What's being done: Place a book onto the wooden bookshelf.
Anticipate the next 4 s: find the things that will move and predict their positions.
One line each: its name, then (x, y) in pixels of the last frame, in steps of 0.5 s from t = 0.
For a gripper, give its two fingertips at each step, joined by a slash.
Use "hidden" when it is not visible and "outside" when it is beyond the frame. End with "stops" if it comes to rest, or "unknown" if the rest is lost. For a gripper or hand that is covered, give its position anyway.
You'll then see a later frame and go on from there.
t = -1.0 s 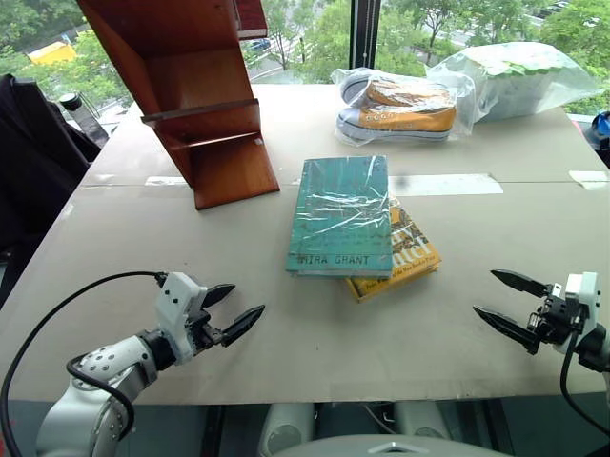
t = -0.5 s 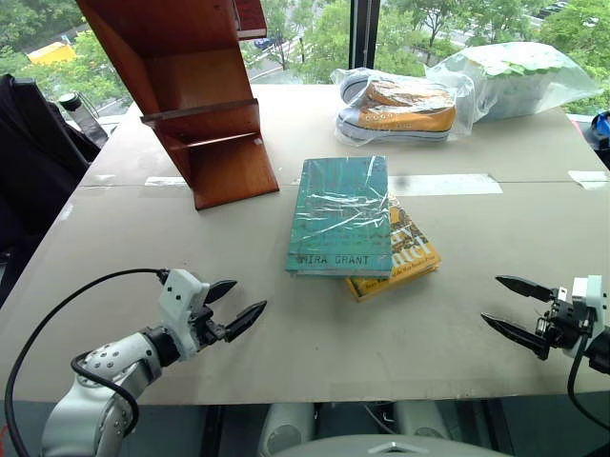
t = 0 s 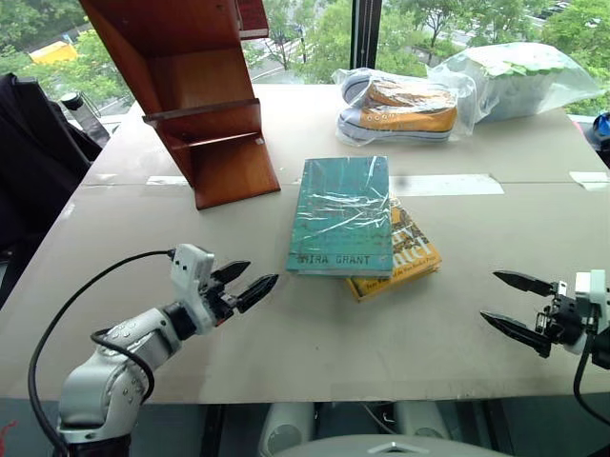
teal plastic-wrapped book: (341, 215) (345, 216) (350, 212) (330, 183) (296, 138) (262, 94) (231, 83) (220, 85) (222, 90)
left gripper: (251, 263)/(278, 275) (299, 260)/(311, 253) (323, 258)/(328, 248) (303, 219)/(307, 214) (265, 156)/(267, 160) (227, 93)/(227, 107) (195, 83)/(196, 98) (122, 62)/(162, 115) (80, 97)/(212, 138)
right gripper: (493, 272)/(479, 312) (482, 246)/(471, 302) (476, 223)/(462, 282) (478, 198)/(463, 252) (481, 165)/(466, 215) (484, 133)/(470, 179) (484, 129)/(470, 174) (481, 130)/(465, 175) (486, 179)/(467, 219)

